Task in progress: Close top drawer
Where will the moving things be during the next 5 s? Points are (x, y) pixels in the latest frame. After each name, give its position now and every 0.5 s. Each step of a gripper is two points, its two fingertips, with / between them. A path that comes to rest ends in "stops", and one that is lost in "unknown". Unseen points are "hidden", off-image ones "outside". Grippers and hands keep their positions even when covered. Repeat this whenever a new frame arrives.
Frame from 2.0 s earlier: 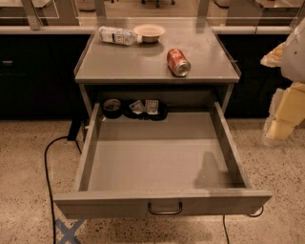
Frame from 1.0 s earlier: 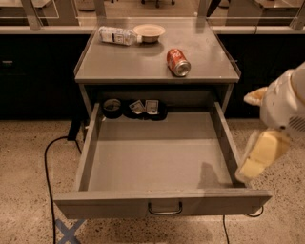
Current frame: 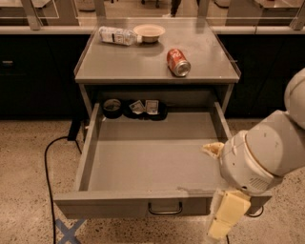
grey drawer with metal handle: (161, 152) (161, 152) (161, 152) (161, 152) (161, 152) (161, 152) (161, 152) (161, 152) (161, 152) (160, 144) (160, 140)
robot gripper with yellow fingers: (203, 148)/(213, 239) (204, 157)/(216, 242) (208, 175)/(223, 242) (200, 208)/(214, 242) (196, 221)/(207, 242) (192, 222)/(201, 242) (189, 213)/(198, 242) (180, 200)/(192, 242) (180, 201)/(192, 242) (180, 189)/(190, 242) (181, 180)/(190, 242)

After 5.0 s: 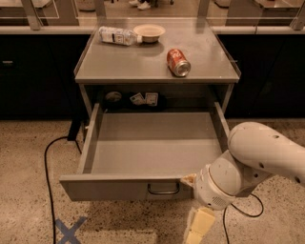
grey drawer with metal handle: (160, 140) (160, 139) (160, 138) (159, 135) (159, 131) (159, 126) (158, 115) (158, 115) (158, 111) (158, 107) (157, 102)
robot gripper with yellow fingers: (181, 180)/(190, 242) (182, 183)/(190, 242) (184, 180)/(191, 238) (183, 176)/(189, 234) (181, 172)/(186, 231) (182, 165)/(185, 222) (186, 151)/(186, 202) (184, 151)/(184, 192) (181, 148)/(181, 188) (177, 144)/(179, 185) (174, 139)/(176, 183)

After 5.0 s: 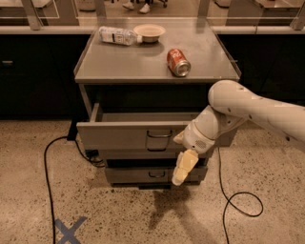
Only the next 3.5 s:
grey drawer with metal handle: (157, 102) (157, 102) (157, 102) (157, 101) (157, 98) (157, 96) (157, 93) (156, 86)
robot gripper with yellow fingers: (174, 139)/(176, 183) (176, 135)/(177, 179) (178, 131)/(177, 176) (181, 127)/(178, 171) (183, 124)/(178, 166) (185, 120)/(179, 160) (186, 120)/(180, 154) (184, 112)/(176, 142)

